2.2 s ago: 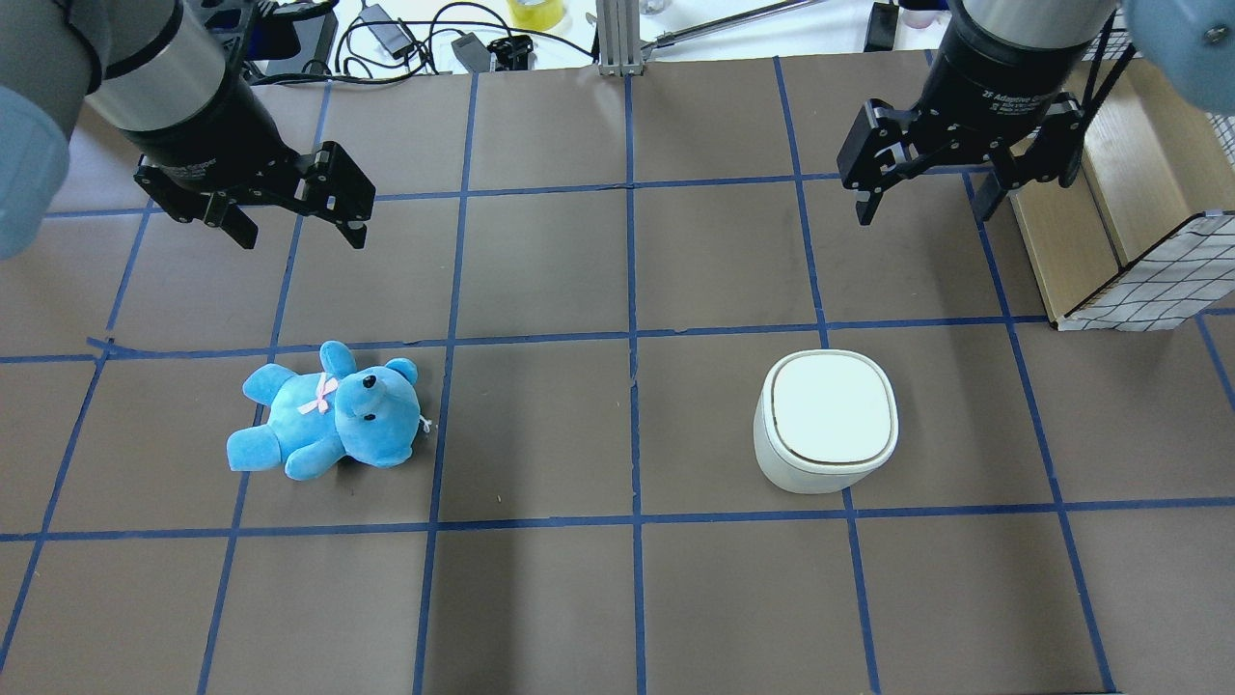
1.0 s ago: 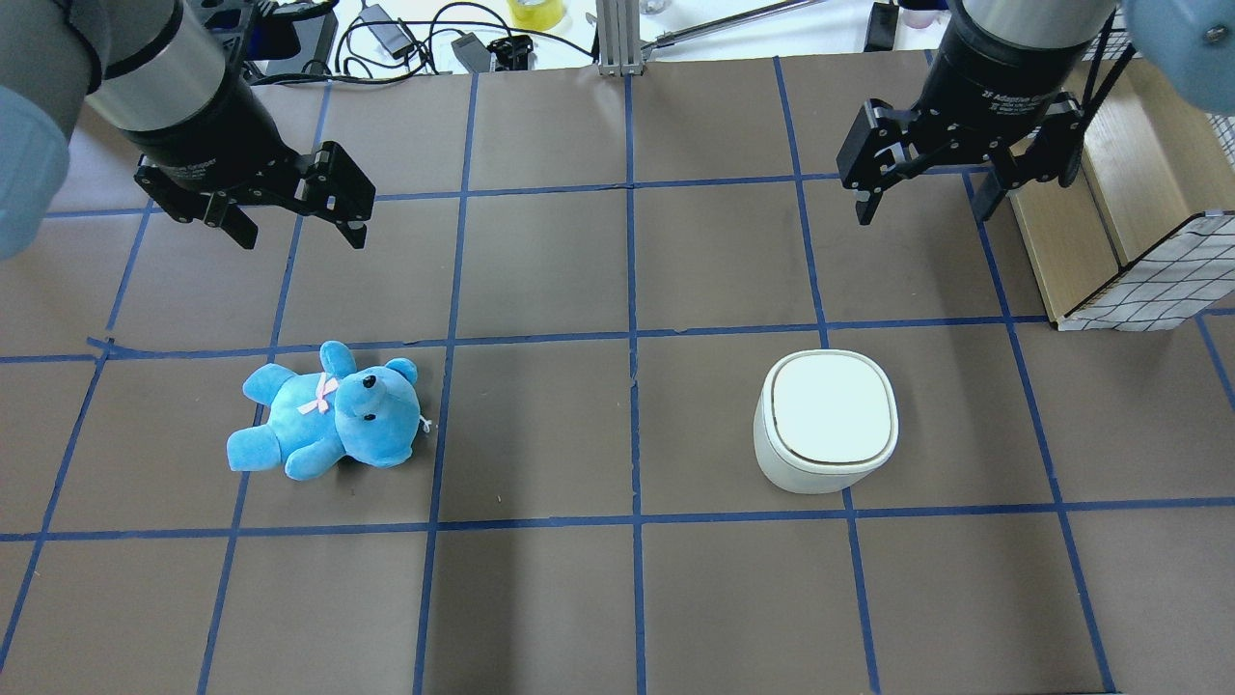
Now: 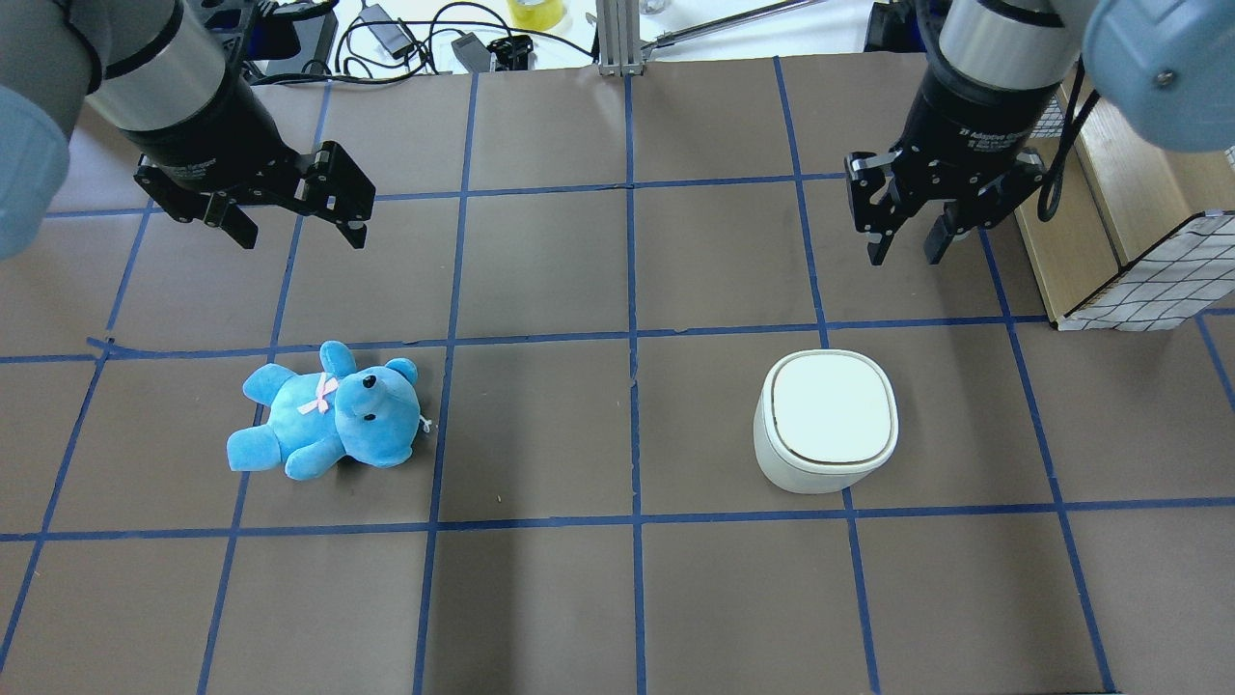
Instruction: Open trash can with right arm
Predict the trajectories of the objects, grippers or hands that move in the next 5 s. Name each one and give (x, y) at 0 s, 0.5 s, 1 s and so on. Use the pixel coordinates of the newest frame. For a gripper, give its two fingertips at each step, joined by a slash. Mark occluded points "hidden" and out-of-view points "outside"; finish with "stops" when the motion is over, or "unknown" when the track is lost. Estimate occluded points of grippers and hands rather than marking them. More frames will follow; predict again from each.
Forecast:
robot's right gripper: (871, 255)/(935, 254) (875, 315)/(875, 315) (850, 353)/(850, 353) (851, 396)/(852, 396) (849, 404)/(850, 404) (846, 398)/(847, 398) (846, 394)/(846, 394) (846, 396)/(846, 396) (849, 394)/(850, 394) (862, 370)/(863, 370) (888, 265)/(895, 265)

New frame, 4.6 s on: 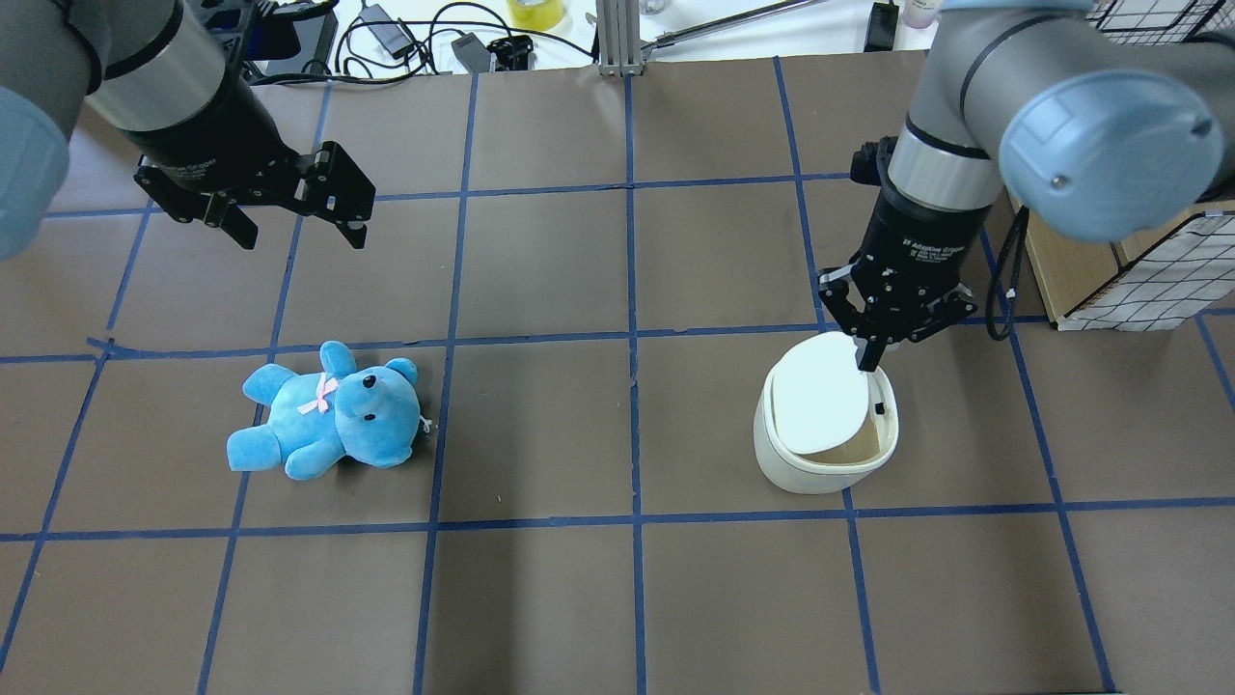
robot's right gripper: (865, 363)/(865, 363) (890, 251)/(900, 251) (869, 151)/(949, 152) (861, 177)/(968, 179) (860, 210)/(969, 214) (864, 205)/(974, 209) (881, 207)/(993, 208) (891, 186)/(1002, 186) (892, 183)/(1003, 184) (891, 183)/(1002, 184) (877, 183)/(986, 187)

